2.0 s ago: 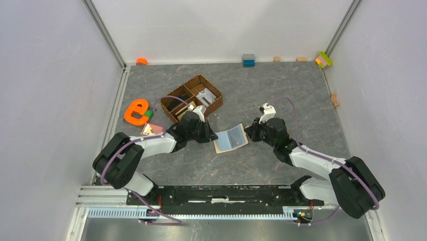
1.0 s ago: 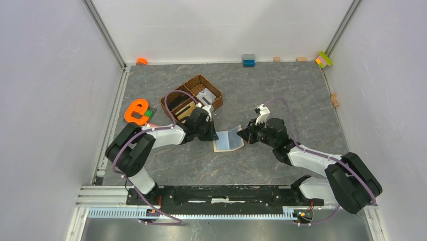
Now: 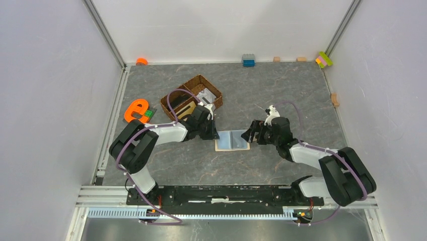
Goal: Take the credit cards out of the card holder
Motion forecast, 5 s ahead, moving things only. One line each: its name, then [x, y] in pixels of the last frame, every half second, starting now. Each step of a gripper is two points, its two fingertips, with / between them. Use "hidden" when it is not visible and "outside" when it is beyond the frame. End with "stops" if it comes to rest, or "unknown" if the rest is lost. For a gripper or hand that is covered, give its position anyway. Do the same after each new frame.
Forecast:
robot's right gripper: [242, 136]/[255, 136] [240, 140]/[252, 141] [236, 142]/[244, 143] [237, 142]/[243, 145] [238, 143]/[246, 145] [234, 144]/[241, 148] [236, 144]/[244, 151] [236, 148]/[243, 156] [239, 141]/[246, 150] [245, 133]/[256, 141] [239, 132]/[250, 136]

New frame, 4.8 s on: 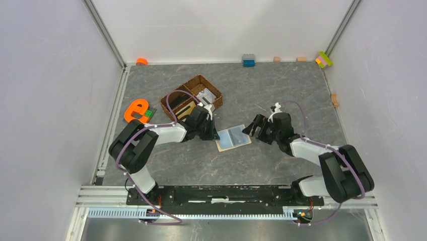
robot's right gripper: [244, 131]/[256, 137] [239, 133]/[248, 136] [238, 139]/[242, 140] [240, 139]/[245, 139] [240, 141]/[249, 139] [237, 142]/[249, 139] [237, 140]/[252, 135] [236, 139]/[250, 136] [237, 140]/[248, 138] [236, 141]/[247, 139] [236, 143]/[243, 143]

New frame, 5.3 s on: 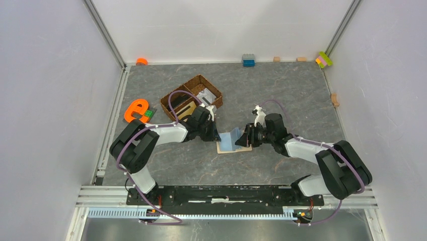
tan card holder with blue sleeves: [234, 141] [234, 141] [236, 142] [235, 142] [232, 142] [230, 143] [228, 145] [228, 147] [227, 145] [227, 143] [226, 141]
robot's left gripper: [220, 140]/[220, 140] [220, 140]/[220, 140] [222, 142]/[222, 142] [223, 142]/[223, 142] [219, 142]/[223, 142] [216, 140]/[221, 140] [211, 136]/[218, 137] [199, 140]/[208, 140] [194, 143]/[206, 141] [194, 143]/[206, 142] [201, 147]/[213, 146]

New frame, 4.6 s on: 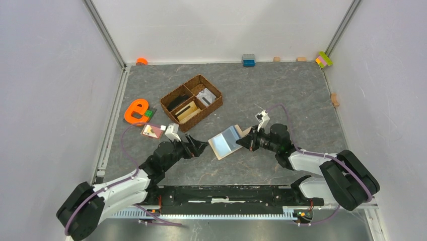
tan card holder with blue sleeves: [227, 142] [226, 141] [225, 138] [226, 134] [225, 135] [225, 136] [223, 138] [223, 139] [223, 139] [221, 131] [217, 117]
robot's left gripper: [195, 144]/[207, 142] [204, 147]/[215, 147] [208, 140]/[218, 141] [207, 137]/[216, 139] [212, 137]/[220, 139] [218, 136]/[219, 136] [219, 136]/[219, 136] [218, 137]/[218, 137] [218, 139]/[218, 139] [215, 136]/[215, 136] [210, 109]/[210, 109]
robot's right gripper: [237, 141]/[237, 141] [236, 139]/[236, 139] [237, 137]/[237, 137] [238, 136]/[238, 136] [238, 137]/[238, 137] [237, 138]/[237, 138] [236, 139]/[237, 139] [238, 140]/[248, 133] [241, 141]/[252, 134] [241, 140]/[251, 134] [231, 114]/[244, 111]

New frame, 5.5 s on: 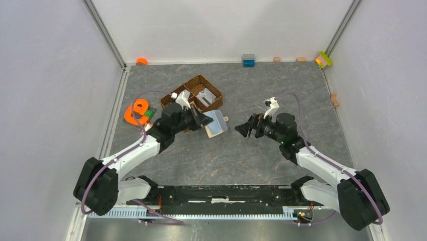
tan card holder with blue sleeves: [215, 123] [218, 124] [222, 124] [226, 124] [230, 125] [232, 127] [232, 127] [229, 128] [226, 128] stops
robot's left gripper: [212, 119]/[212, 119] [216, 120]/[216, 120] [218, 121]/[218, 121] [222, 121]/[222, 121] [225, 123]/[225, 123] stops
robot's right gripper: [236, 127]/[248, 124] [237, 128]/[248, 126] [236, 130]/[244, 127] [236, 131]/[243, 129] [240, 128]/[242, 128] [244, 128]/[245, 126] [244, 127]/[246, 127] [243, 128]/[243, 128] [235, 130]/[235, 130] [233, 131]/[233, 131] [231, 133]/[232, 131]

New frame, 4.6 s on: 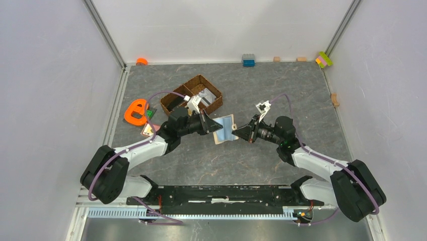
tan card holder with blue sleeves: [225, 129] [225, 128] [226, 128] [231, 132] [235, 134] [234, 134] [235, 134] [236, 134] [236, 133] [234, 132] [228, 129]
robot's left gripper: [222, 126]/[222, 126] [224, 125]/[224, 125] [225, 125]/[225, 125] [230, 129]/[230, 129] [231, 130]/[231, 130] [228, 130]/[235, 131] [229, 131]/[242, 135] [224, 129]/[233, 130] [228, 129]/[229, 129] [225, 129]/[226, 129] [217, 126]/[217, 126]
robot's right gripper: [232, 132]/[233, 131] [231, 134]/[233, 131] [230, 135]/[236, 131] [231, 135]/[237, 131] [234, 133]/[236, 132] [235, 134]/[236, 134] [235, 135]/[236, 135] [237, 133]/[238, 133] [238, 133]/[239, 132] [238, 132]/[243, 131] [247, 122]/[257, 120]

